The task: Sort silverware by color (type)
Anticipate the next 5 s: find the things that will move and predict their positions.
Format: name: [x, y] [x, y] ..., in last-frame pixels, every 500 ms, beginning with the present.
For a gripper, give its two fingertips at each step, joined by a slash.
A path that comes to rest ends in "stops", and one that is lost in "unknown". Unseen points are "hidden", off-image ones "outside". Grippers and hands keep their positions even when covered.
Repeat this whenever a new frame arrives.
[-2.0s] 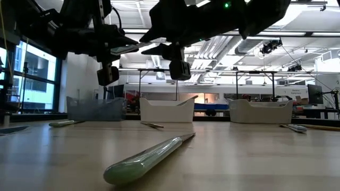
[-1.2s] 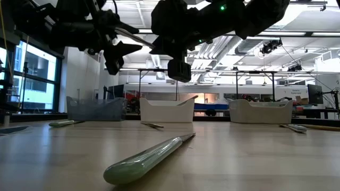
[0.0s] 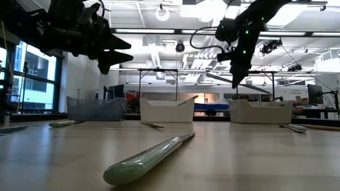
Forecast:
white-handled knife: [237, 84] [249, 97] [253, 104] [254, 108] stops
gold knife: [319, 127] [319, 127] [319, 127] [319, 127] [319, 127] [314, 126] [290, 117] [266, 108] [243, 99] [222, 92] [200, 86]
robot's left gripper: [133, 58]/[131, 48] [133, 54]/[129, 43] [133, 54]/[130, 44] [133, 54]/[130, 44] [133, 54]/[130, 44] [133, 54]/[130, 44] [133, 53]/[129, 43] [130, 61]/[128, 52] [140, 65]/[138, 58] [166, 42]/[164, 49] [183, 59]/[178, 73]
robot's right gripper: [234, 88]/[234, 88] [246, 101]/[246, 101] [253, 108]/[253, 108] [245, 99]/[248, 96] [261, 92]/[263, 92] [289, 112]/[292, 111] [311, 133]/[316, 132] [291, 122]/[291, 122] [230, 89]/[230, 89] [209, 82]/[209, 82] [192, 86]/[192, 86]

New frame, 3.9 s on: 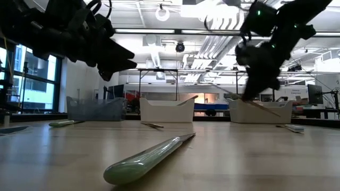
gold knife: [247, 101] [226, 94] [205, 87] [190, 81] [188, 79] [188, 80] [172, 75] [147, 64] [123, 53] [121, 54] [120, 54]
robot's left gripper: [137, 65]/[135, 57] [162, 48]/[160, 51] [180, 58]/[174, 72] [188, 65]/[182, 79] [184, 74]/[180, 81] [182, 78]/[181, 78] [153, 83]/[153, 84] [128, 63]/[128, 63] [126, 59]/[126, 59] stops
robot's right gripper: [241, 99]/[241, 99] [213, 79]/[213, 79] [195, 87]/[195, 87] [189, 83]/[189, 83] [185, 76]/[185, 76] [184, 76]/[184, 77] [200, 54]/[201, 65] [179, 46]/[181, 50] [152, 38]/[155, 37] [142, 35]/[142, 35] [141, 30]/[141, 30]

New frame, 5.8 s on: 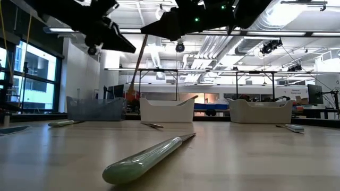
gold knife: [138, 65] [142, 66] [147, 67] [122, 71] [103, 85] [96, 99] hidden hidden hidden hidden hidden
robot's left gripper: [136, 51]/[135, 52] [149, 52]/[150, 54] [152, 52]/[152, 52] [127, 68]/[127, 69] [109, 83]/[109, 83] [107, 96]/[107, 97] [106, 96]/[104, 99] [111, 88]/[111, 88] [122, 77]/[122, 77] [136, 71]/[136, 71] [138, 85]/[138, 85]
robot's right gripper: [142, 30]/[142, 30] [142, 28]/[142, 28] [143, 29]/[143, 29] [155, 44]/[157, 43] [157, 46]/[157, 46] [157, 46]/[157, 46] [157, 47]/[157, 47] [167, 66]/[167, 66] [180, 84]/[180, 84] [198, 84]/[197, 84] [197, 68]/[184, 73]

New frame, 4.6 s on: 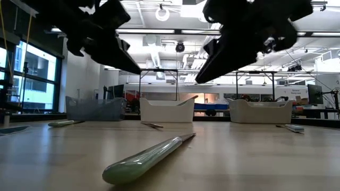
green-handled knife: [149, 158] [149, 158] [149, 153] [149, 148] [155, 103] [163, 48] [153, 77] [144, 105] [138, 123] stops
robot's left gripper: [141, 72]/[141, 72] [136, 88]/[136, 88] [133, 94]/[133, 94] [133, 95]/[133, 95] [133, 95]/[133, 95] [124, 97]/[124, 97] [126, 90]/[126, 90] [139, 67]/[140, 67] [130, 96]/[130, 97] [123, 104]/[122, 105] [125, 118]/[122, 122]
robot's right gripper: [201, 79]/[198, 80] [191, 78]/[177, 82] [179, 130]/[162, 127] [179, 155]/[169, 152] [171, 120]/[170, 119] [164, 48]/[164, 48] [181, 30]/[181, 30] [173, 27]/[173, 27] [176, 42]/[176, 42] [191, 46]/[191, 46] [195, 51]/[195, 51]

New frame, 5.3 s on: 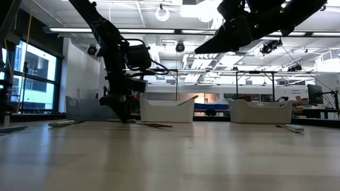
green-handled knife: [139, 123] [139, 123] [137, 123] [137, 123] [139, 123] [140, 123] [141, 123] [141, 123] [150, 114] [160, 104] [170, 87]
gold knife: [154, 125] [159, 125] [162, 125] [163, 125] [163, 125] [163, 125] [163, 125] [162, 125] [157, 125] [150, 126] [153, 127]
robot's left gripper: [127, 119]/[124, 122] [122, 119]/[119, 120] [123, 118]/[119, 121] [115, 125]/[113, 126] [113, 123]/[111, 123] [123, 118]/[123, 118] [118, 119]/[114, 121] [111, 125]/[107, 126] [109, 127]/[108, 127] [116, 120]/[116, 119] [160, 93]/[160, 92]
robot's right gripper: [195, 52]/[195, 52] [196, 52]/[196, 52] [196, 54]/[196, 54] [197, 56]/[197, 56] [205, 68]/[205, 68] [208, 71]/[208, 71] [208, 69]/[208, 69] [208, 69]/[208, 69] [208, 71]/[208, 71] [210, 74]/[210, 74] [209, 63]/[209, 62]

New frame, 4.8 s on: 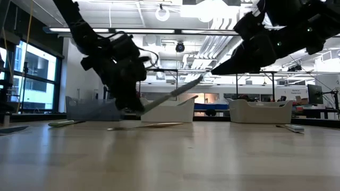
green-handled knife: [167, 97] [175, 72] [181, 59] [183, 57] [187, 59] [188, 57] [177, 69] [168, 80] [164, 84] [162, 88] [165, 91]
gold knife: [147, 126] [161, 128] [173, 127] [157, 125] [159, 125] [159, 127] [159, 126] [157, 125] [152, 126] [150, 127] [160, 128]
robot's left gripper: [143, 112]/[143, 111] [169, 77]/[169, 76] [174, 64]/[174, 63] [175, 59]/[175, 58] [177, 63]/[177, 55] [153, 65]/[152, 58] [140, 67]/[140, 62] [138, 71]/[138, 67] [137, 74]/[137, 70] stops
robot's right gripper: [211, 73]/[211, 73] [196, 56]/[196, 50] [183, 68]/[180, 58] [176, 59]/[175, 56] [175, 60]/[175, 60] [175, 49]/[175, 49] [174, 54]/[174, 54] [162, 66]/[162, 66] [158, 77]/[158, 77] [156, 81]/[159, 81] [157, 85]/[158, 85]

